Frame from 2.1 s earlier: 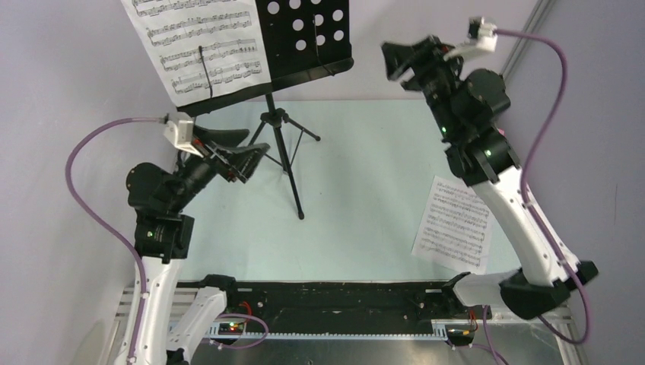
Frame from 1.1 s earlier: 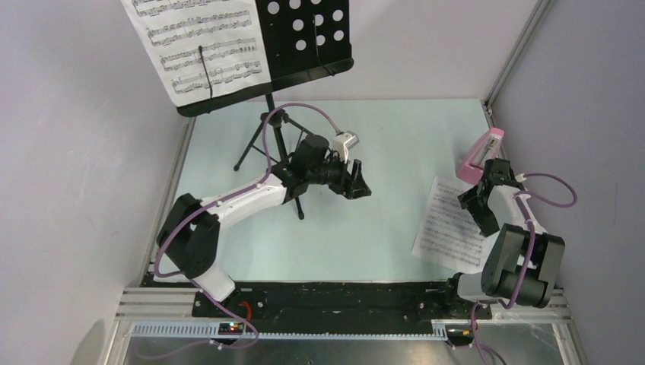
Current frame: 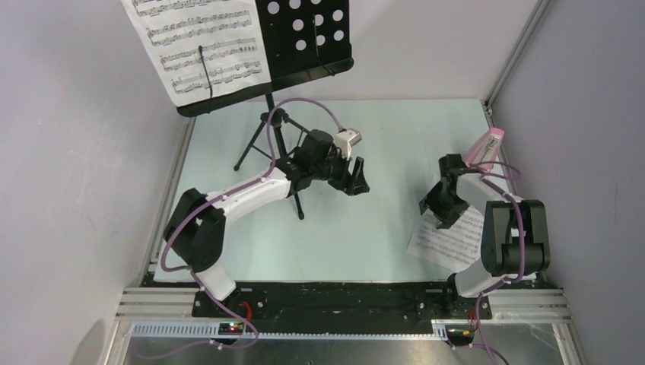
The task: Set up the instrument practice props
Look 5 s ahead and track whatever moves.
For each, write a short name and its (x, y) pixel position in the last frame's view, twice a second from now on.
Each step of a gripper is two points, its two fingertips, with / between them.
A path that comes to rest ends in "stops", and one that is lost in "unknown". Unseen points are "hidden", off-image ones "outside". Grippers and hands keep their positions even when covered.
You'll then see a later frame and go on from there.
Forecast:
sheet music page: (451, 226) (451, 226) (451, 226) (451, 226) (452, 226) (452, 226) (456, 227) (459, 227) (452, 226) (435, 227) (431, 227)
robot's left gripper: (354, 180)/(369, 189) (383, 204)/(396, 207) (399, 236)/(412, 235) (405, 236)/(418, 231) (410, 233)/(423, 229) (415, 235)/(430, 230) (419, 239)/(427, 235) (425, 236)/(425, 236) (418, 232)/(418, 232) (382, 219)/(382, 219) (382, 218)/(392, 217)
robot's right gripper: (424, 214)/(439, 227) (438, 202)/(449, 211) (448, 224)/(454, 231) (440, 226)/(445, 233) (440, 223)/(445, 229) (436, 221)/(441, 227) (432, 220)/(437, 226) (429, 219)/(434, 225) (430, 216)/(434, 222) (432, 216)/(436, 221) (425, 231)/(430, 235)

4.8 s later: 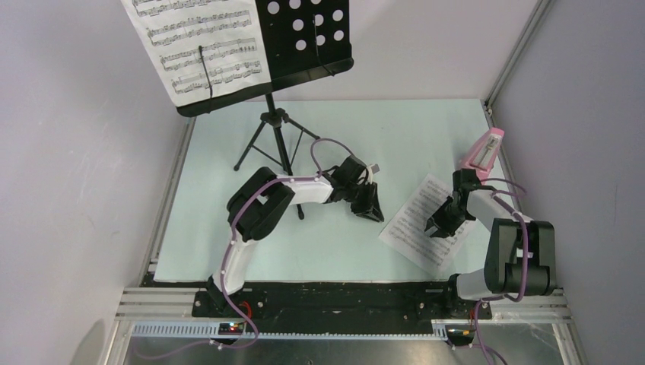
sheet music page: (431, 227) (431, 226) (432, 225) (431, 225) (430, 226) (430, 226) (405, 201) (372, 133) (353, 84) (333, 77) (319, 84)
robot's left gripper: (381, 220)/(384, 220) (387, 219)/(400, 218) (398, 233)/(406, 232) (396, 217)/(410, 211) (401, 216)/(411, 211) (403, 217)/(403, 217) (384, 204)/(384, 204) (353, 134)/(353, 134) (332, 96)/(332, 96) (307, 96)/(307, 96) (297, 109)/(297, 109)
robot's right gripper: (426, 230)/(431, 235) (425, 231)/(430, 236) (421, 230)/(425, 234) (419, 229)/(423, 233) (418, 228)/(422, 233) (418, 229)/(421, 232) (425, 169)/(436, 181) (413, 125)/(426, 134) (396, 63)/(406, 61) (372, 56)/(376, 57) (354, 83)/(354, 87)

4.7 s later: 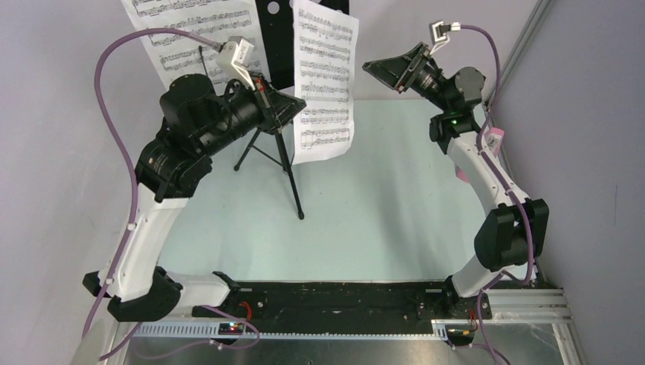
sheet music page: (324, 81) (317, 86) (315, 90) (319, 92) (332, 63) (351, 35) (353, 40) (349, 43) (312, 25) (276, 28) (247, 36)
robot's left gripper: (304, 100)/(304, 100) (292, 108)/(292, 108) (289, 109)/(289, 109) (290, 111)/(290, 111) (278, 97)/(295, 95) (286, 46)/(316, 49) (300, 38)/(325, 56) (312, 44)/(315, 50) (291, 22)/(291, 22) (217, 4)/(217, 4) (215, 12)/(215, 12)
robot's right gripper: (365, 64)/(367, 65) (350, 87)/(350, 90) (339, 88)/(338, 88) (341, 88)/(341, 88) (356, 58)/(356, 58) (379, 41)/(379, 41) (386, 51)/(386, 51) (387, 48)/(387, 48) (380, 29)/(386, 13) (351, 27)/(364, 17) (324, 45)/(336, 37)

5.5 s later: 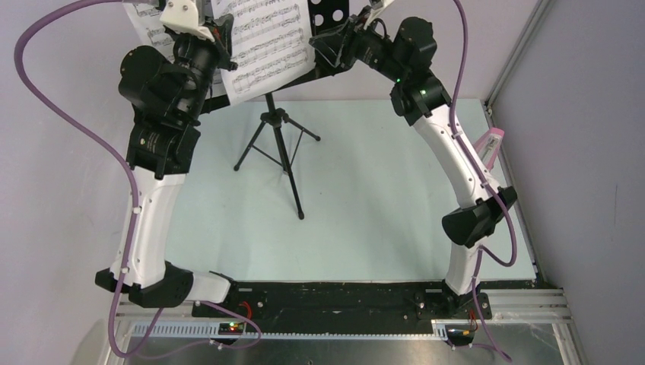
sheet music page: (259, 34) (257, 34) (256, 34) (260, 32) (276, 24) (289, 19) (299, 18) stops
robot's left gripper: (230, 13)/(230, 13) (231, 12)/(231, 12) (229, 15)/(229, 15) (229, 13)/(229, 13) (251, 5)/(251, 5) outside (275, 3)/(275, 3) (279, 4)/(279, 5) outside/(288, 9) outside/(274, 6) (223, 19)/(262, 39)
robot's right gripper: (311, 39)/(319, 34) (308, 39)/(308, 39) (309, 39)/(309, 39) (309, 38)/(309, 38) (302, 43)/(302, 43) (301, 43)/(301, 43) (301, 43)/(301, 43) (301, 43)/(301, 43) (299, 42)/(304, 40) (296, 42)/(305, 38) (349, 34)/(370, 33)

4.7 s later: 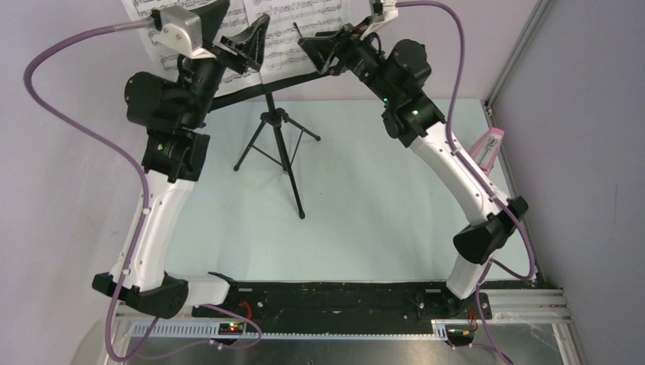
pink metronome: (480, 158) (480, 158) (480, 158) (480, 158) (480, 158) (477, 158) (443, 165) (394, 176) (369, 197) stops
robot's left gripper: outside/(266, 13) (252, 38)/(283, 67) (322, 81)/(342, 106) (328, 121)/(344, 142) (327, 122)/(344, 141) (327, 122)/(344, 140) (326, 124)/(343, 142) (331, 138)/(348, 157) (328, 165)/(342, 184) stops
robot's right gripper: (301, 39)/(317, 34) (397, 60)/(421, 64) (486, 112)/(510, 136) (497, 122)/(522, 141) (481, 127)/(504, 141) (484, 136)/(500, 145) (447, 136)/(464, 141) (391, 153)/(406, 150) (362, 184)/(374, 174) (357, 190)/(375, 176) (356, 187)/(371, 174)

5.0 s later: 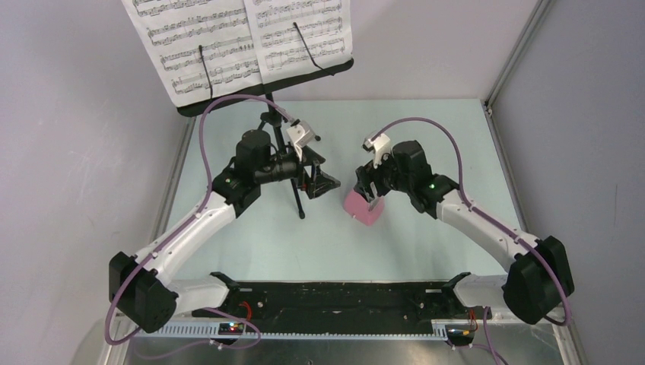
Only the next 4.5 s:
pink metronome: (366, 199) (364, 199) (365, 199) (365, 196) (363, 189) (357, 190) (357, 190) (357, 189) (348, 193) (336, 188)
robot's left gripper: (326, 161)/(340, 183) (328, 159)/(342, 179) (326, 163)/(339, 183) (334, 170)/(351, 190) (348, 168)/(366, 188) (359, 166)/(375, 188) (356, 163)/(373, 183) (361, 165)/(375, 183) (355, 175)/(367, 193) (341, 171)/(352, 187)
robot's right gripper: (355, 188)/(372, 174) (354, 187)/(369, 174) (358, 186)/(369, 176) (359, 176)/(373, 170) (362, 168)/(378, 164) (356, 169)/(371, 165) (358, 164)/(373, 161) (359, 163)/(374, 161) (365, 140)/(386, 143) (381, 139)/(394, 138)

